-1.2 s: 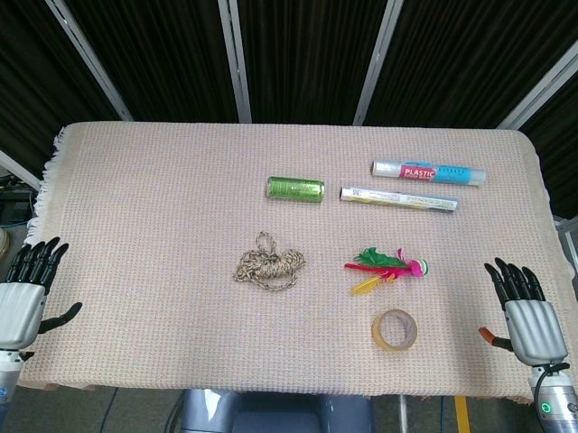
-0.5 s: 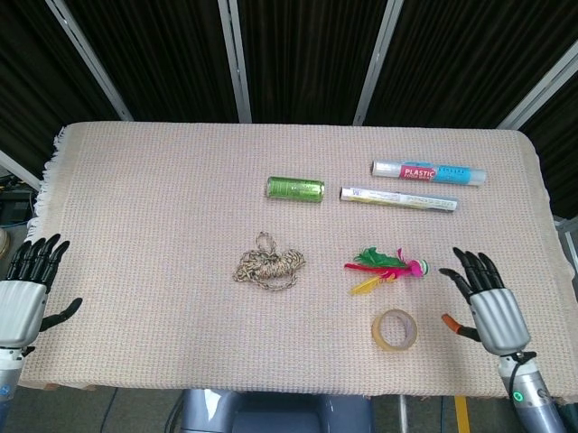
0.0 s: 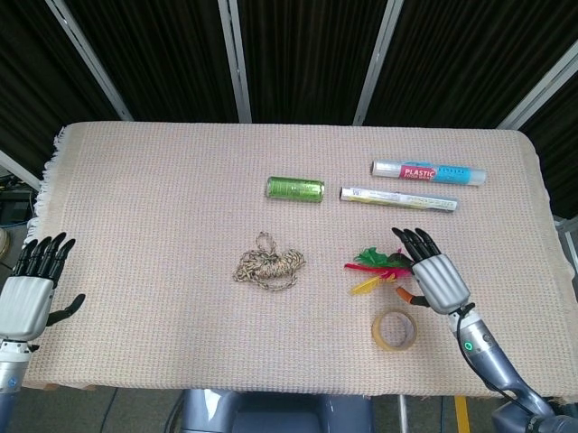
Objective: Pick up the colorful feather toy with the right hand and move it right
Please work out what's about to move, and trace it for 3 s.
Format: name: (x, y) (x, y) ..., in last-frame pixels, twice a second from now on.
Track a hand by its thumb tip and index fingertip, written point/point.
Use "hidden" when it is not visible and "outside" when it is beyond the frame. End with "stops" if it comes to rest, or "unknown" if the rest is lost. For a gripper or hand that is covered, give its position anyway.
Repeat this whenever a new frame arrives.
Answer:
colorful feather toy: (388, 269) (388, 269) (389, 266) (395, 260) (437, 248) (456, 256) (453, 261)
right robot hand: (397, 290)/(388, 259) (385, 284)/(377, 253) (378, 282)/(372, 262) (382, 269)/(384, 261) (439, 248)/(438, 232) (472, 268)/(470, 247) (475, 295)/(468, 262)

